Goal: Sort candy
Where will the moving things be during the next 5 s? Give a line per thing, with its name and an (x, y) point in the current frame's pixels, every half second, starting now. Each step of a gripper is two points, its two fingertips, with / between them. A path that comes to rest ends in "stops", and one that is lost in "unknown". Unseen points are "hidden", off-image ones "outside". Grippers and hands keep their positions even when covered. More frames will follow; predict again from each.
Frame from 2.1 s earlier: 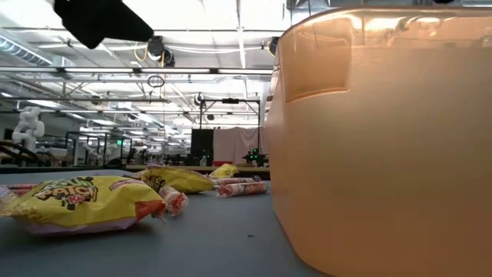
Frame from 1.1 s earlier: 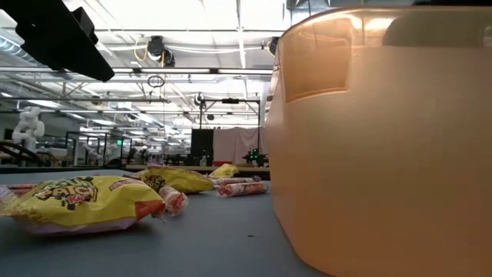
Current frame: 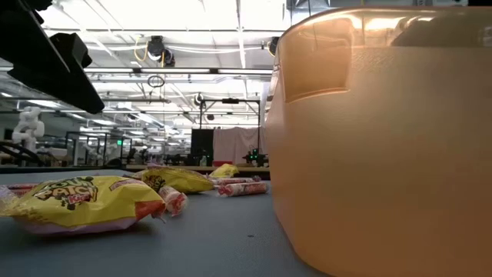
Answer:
red and white Smarties candy roll: (25, 190) (25, 190) (25, 190) (26, 190) (32, 187) (44, 178) (89, 126) (145, 59) (194, 0) hidden hidden
robot's left gripper: (96, 108)/(56, 75) (70, 112)/(18, 74) (71, 159)/(44, 160) (28, 174)/(4, 178) (32, 211)/(15, 223) (31, 197)/(25, 200) (89, 128)/(86, 129) (174, 36)/(172, 35) outside outside outside
robot's right gripper: outside/(450, 142) outside/(423, 26) outside outside outside outside outside outside outside outside (256, 0)/(254, 2)

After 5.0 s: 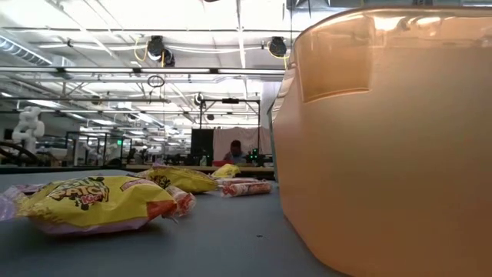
robot's left gripper: outside outside outside outside outside outside outside outside outside outside (226, 24)/(220, 9)
robot's right gripper: (256, 0)/(254, 2) outside/(254, 1) outside outside outside outside outside outside outside/(440, 2) (460, 92)/(443, 98) (459, 141)/(432, 144)

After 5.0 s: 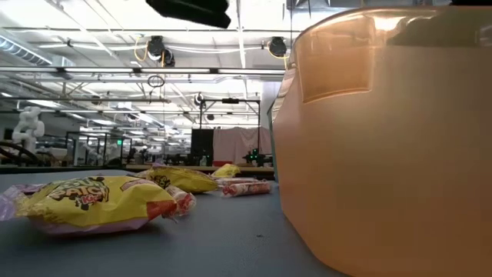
red and white Smarties candy roll: (177, 199) (177, 199) (177, 199) (177, 199) (179, 199) (191, 200) (205, 155) (218, 69) (232, 19) (233, 6) (231, 7)
robot's left gripper: (226, 24)/(220, 9) (191, 65)/(154, 64) (199, 136)/(166, 144) (191, 174)/(157, 182) (184, 203)/(147, 210) (171, 209)/(161, 211) (188, 164)/(178, 165) (203, 59)/(197, 57) (222, 23)/(218, 20) (223, 19)/(219, 16) (226, 15)/(222, 12)
robot's right gripper: (459, 141)/(432, 144) (486, 108)/(428, 123) outside/(453, 89) outside/(448, 87) outside/(447, 86) outside/(447, 85) (422, 22)/(379, 53) outside/(300, 3) outside/(261, 0) outside/(251, 12) (243, 16)/(245, 23)

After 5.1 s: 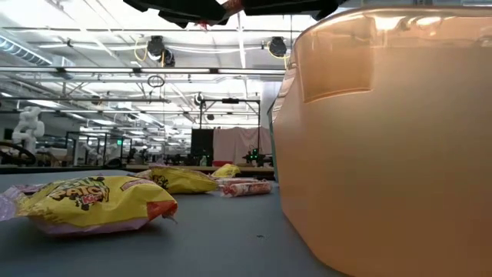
red and white Smarties candy roll: (231, 7) (229, 8) (227, 8) hidden hidden hidden hidden hidden (392, 2) hidden hidden
robot's left gripper: (224, 17)/(221, 14) (223, 18)/(219, 14) (226, 24)/(219, 12) (219, 14)/outside outside outside outside outside (201, 34)/(190, 32) (206, 96)/(200, 98) (211, 118)/(212, 115)
robot's right gripper: (241, 22)/(243, 27) (238, 21)/(239, 24) (238, 20)/(239, 22) outside outside outside outside outside outside (483, 48)/(467, 60) (489, 73)/(458, 92)

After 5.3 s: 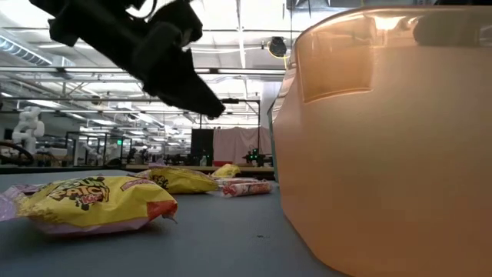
red and white Smarties candy roll: (238, 182) (238, 182) (238, 182) (238, 183) (234, 152) (214, 70) (205, 41) (199, 27) (192, 14) stops
robot's left gripper: (219, 115)/(222, 111) (234, 142)/(242, 141) (237, 180)/(245, 185) (239, 187)/(242, 189) (238, 156)/(239, 157) (220, 66)/(219, 64) (210, 15)/(206, 9) (203, 8)/(197, 1) (203, 10)/(197, 3) (203, 12)/(197, 5) (208, 12)/outside
robot's right gripper: (490, 70)/(446, 95) outside/(444, 94) outside/(444, 94) outside/(444, 93) (448, 66)/(413, 84) (308, 12)/(305, 19) (235, 4)/(239, 3) (223, 18)/(227, 13) (214, 19)/(217, 16) (213, 17)/(214, 16) (219, 13)/(220, 12)

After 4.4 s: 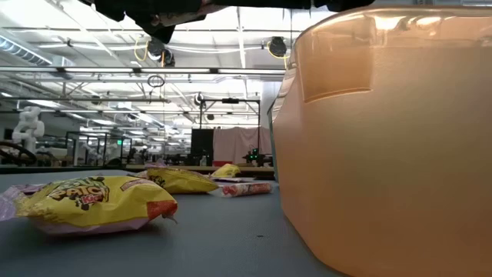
red and white Smarties candy roll: (192, 15) (194, 16) hidden hidden hidden hidden hidden (464, 2) hidden hidden hidden
robot's left gripper: (203, 12)/(197, 4) (207, 14)/(200, 5) outside (193, 12)/outside (193, 12)/outside (193, 13)/outside (198, 21)/(188, 3) (208, 48)/(210, 38) (204, 74)/(208, 69) (203, 106)/(210, 105) (194, 136)/(197, 136)
robot's right gripper: (213, 17)/(214, 16) (215, 16)/(216, 15) outside outside outside outside outside outside (446, 38)/(434, 46) (457, 37)/(437, 50) (476, 28)/(433, 54)

